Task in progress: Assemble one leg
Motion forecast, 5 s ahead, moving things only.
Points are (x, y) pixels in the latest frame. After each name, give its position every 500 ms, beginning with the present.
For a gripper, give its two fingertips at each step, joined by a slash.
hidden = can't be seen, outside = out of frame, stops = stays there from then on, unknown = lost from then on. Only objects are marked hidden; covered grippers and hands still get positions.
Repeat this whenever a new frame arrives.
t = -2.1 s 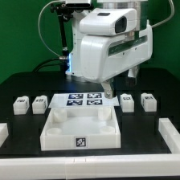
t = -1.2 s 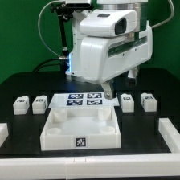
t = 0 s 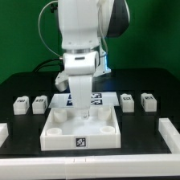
white square tabletop: (81, 128) (81, 128) (79, 130) (78, 130) (125, 134) (129, 139) stops
robot gripper: (85, 118)/(84, 102) (82, 120)/(81, 104) (82, 118)/(81, 111) (82, 118)/(82, 113) (118, 123)/(116, 118) (123, 129)/(122, 124) (123, 133)/(119, 117) (124, 135)/(118, 115) (123, 118)/(120, 101) (134, 99)/(154, 87) (132, 97)/(160, 90)

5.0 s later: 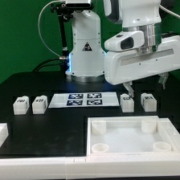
white table leg with tags: (149, 102) (149, 102) (149, 102) (149, 102) (150, 102) (151, 102) (151, 90) (153, 74) (157, 71) (160, 67) (176, 60)
robot gripper: (132, 97)/(160, 90) (142, 95)/(174, 92) (134, 97)/(161, 95) (138, 102)/(165, 99) (142, 103)/(161, 101) (145, 103)/(157, 102) (144, 92)/(157, 90) (146, 73)/(162, 70) (148, 67)/(167, 62) (149, 58)/(170, 54) (165, 49)/(178, 44)

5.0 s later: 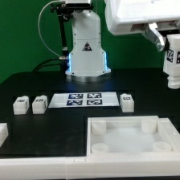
white table leg with tags: (176, 60) (171, 89) (168, 108) (166, 122) (166, 127) (166, 129) (165, 129) (165, 129) (165, 129) (165, 129) (161, 129)
robot gripper: (165, 49)/(178, 44) (159, 78)/(178, 73) (155, 97)/(178, 93) (153, 112)/(176, 107) (153, 117)/(177, 112) (151, 119)/(177, 113) (145, 120)/(178, 110) (147, 113)/(178, 104) (150, 117)/(178, 109) (147, 124)/(178, 115) (149, 121)/(174, 120)

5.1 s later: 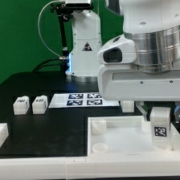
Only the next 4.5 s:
white table leg with tags: (161, 129) (164, 127) (161, 127) (161, 127) (164, 126) (165, 126) (163, 126) (162, 128) stops
robot gripper: (149, 121)/(172, 122) (157, 115)/(178, 122) (156, 114)/(178, 127) (146, 119)/(178, 122) (149, 121)/(178, 118) (153, 119)/(178, 119) (150, 118)/(171, 123) (151, 116)/(170, 128) (147, 119)/(177, 127) (145, 122)/(178, 123)

